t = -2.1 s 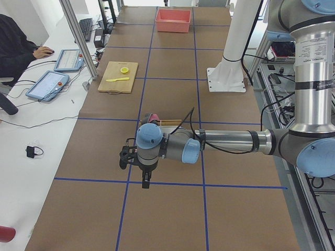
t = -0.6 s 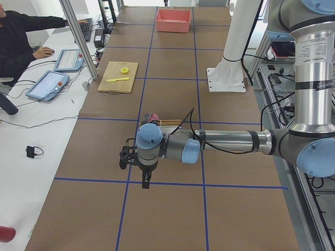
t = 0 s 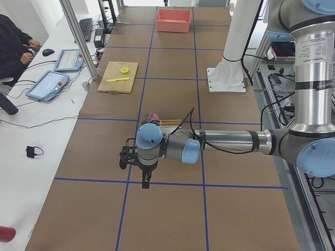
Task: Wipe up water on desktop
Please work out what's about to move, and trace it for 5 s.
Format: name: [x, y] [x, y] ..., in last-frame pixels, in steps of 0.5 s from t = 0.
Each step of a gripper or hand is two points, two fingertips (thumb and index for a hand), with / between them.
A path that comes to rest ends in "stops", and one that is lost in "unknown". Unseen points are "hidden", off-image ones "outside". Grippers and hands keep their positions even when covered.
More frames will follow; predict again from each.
grey and pink cloth: [151, 126] [151, 126] [151, 126] [151, 126] [151, 126] [151, 126] [151, 126] [151, 126] [151, 126] [151, 126] [146, 117]
robot's left gripper: [146, 184]/[148, 165] [146, 184]/[148, 165] [145, 183]/[147, 164] [136, 171]/[140, 153] [132, 144]/[135, 128] [140, 130]/[140, 116] [146, 127]/[145, 113] [148, 128]/[146, 115] [148, 128]/[147, 119] [148, 123]/[148, 122] [142, 119]/[142, 118]

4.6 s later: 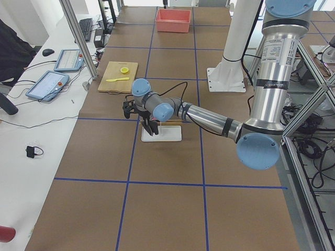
grey and pink cloth: [151, 126] [145, 115] [141, 102] [142, 85] [146, 71] [154, 65] [160, 61] [165, 59] [169, 58] [167, 59] [165, 60]
robot's left gripper: [147, 123]/[147, 122] [142, 117]/[141, 116] [134, 96]/[133, 95] [135, 76]/[135, 75] [144, 67]/[143, 66] [153, 61]/[152, 61] [156, 57]/[155, 56] [164, 57]/[163, 56] [167, 54]/[167, 54] [163, 57]/[163, 56] [163, 57]/[162, 56]
robot's right gripper: [166, 9]/[167, 5] [165, 8]/[166, 5] [160, 8]/[159, 5] [156, 18]/[152, 15] [157, 30]/[150, 28] [161, 45]/[153, 42] [168, 54]/[159, 52] [170, 56]/[161, 54] [170, 57]/[162, 55] [171, 57]/[163, 54] [170, 58]/[165, 56]

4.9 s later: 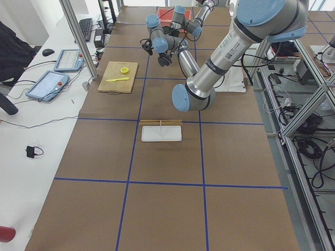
grey and pink cloth: [165, 60] [167, 59] [168, 59] [170, 59] [170, 60] [169, 62] [168, 64] [164, 50] [160, 37] [158, 31] [162, 36]
robot's left gripper: [162, 57]/[162, 56] [165, 57]/[165, 56] [167, 56]/[166, 56] [167, 57]/[166, 57] [167, 59]/[166, 59] [166, 59]/[166, 58] [165, 62]/[159, 55] [153, 69]/[148, 58] [147, 79]/[143, 68] [148, 90]/[144, 79] [146, 97]/[141, 86]
robot's right gripper: [171, 57]/[165, 56] [170, 58]/[165, 56] [171, 57]/[165, 56] [171, 59]/[167, 58] [170, 59]/[169, 59] [170, 59]/[170, 59] [170, 58]/[169, 58] [165, 48]/[164, 48] [159, 30]/[159, 30] [158, 21]/[158, 20] [162, 28]/[162, 28]

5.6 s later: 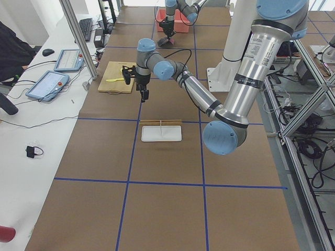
grey and pink cloth: [165, 42] [172, 46] [178, 51] [178, 51] [171, 47] [165, 43] [166, 45] [172, 49] [177, 52] [177, 50] [174, 48]
robot's left gripper: [143, 102]/[139, 91] [141, 103]/[137, 92] [141, 101]/[136, 90] [139, 101]/[135, 90] [139, 101]/[135, 90] [139, 102]/[135, 91] [140, 105]/[136, 95] [142, 120]/[140, 109] [142, 150]/[144, 135] [143, 155]/[145, 139] [143, 155]/[145, 140]
robot's right gripper: [169, 40]/[169, 40] [179, 48]/[178, 48] [186, 52]/[186, 52] [178, 49]/[178, 49] [169, 43]/[169, 43] [164, 40]/[164, 40] [168, 43]/[168, 43] [175, 47]/[175, 47] [182, 50]/[182, 50] [183, 48]/[183, 48] [174, 42]/[173, 42]

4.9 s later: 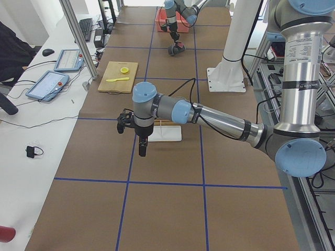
grey and pink cloth: [176, 49] [168, 45] [159, 38] [151, 26] [152, 19] [160, 14] [166, 10] [167, 13] [168, 16] [169, 19] [169, 19]
robot's left gripper: [143, 155]/[145, 140] [143, 155]/[145, 140] [143, 157]/[145, 141] [143, 158]/[145, 142] [143, 159]/[145, 143] [144, 159]/[145, 143] [144, 159]/[145, 143] [144, 160]/[145, 144] [144, 160]/[145, 144] [143, 159]/[145, 143] [144, 163]/[146, 147]
robot's right gripper: [177, 44]/[176, 44] [167, 39]/[167, 39] [160, 35]/[160, 34] [152, 21]/[152, 21] [153, 2]/[153, 2] [164, 1]/[164, 1] [170, 1]/[169, 1] outside outside outside outside

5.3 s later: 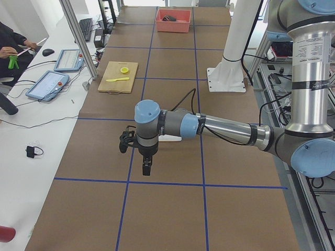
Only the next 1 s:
white stick with green handle: [25, 52] [15, 42] [6, 32]
hand on the left: [14, 50]/[17, 53] [12, 45]/[15, 48] [9, 40]/[14, 43]
hand on the right: [33, 47]/[37, 48] [26, 35]/[29, 34] [18, 23]/[22, 21]
robot's left gripper: [147, 173]/[150, 156] [156, 197]/[158, 177] [158, 198]/[159, 178]

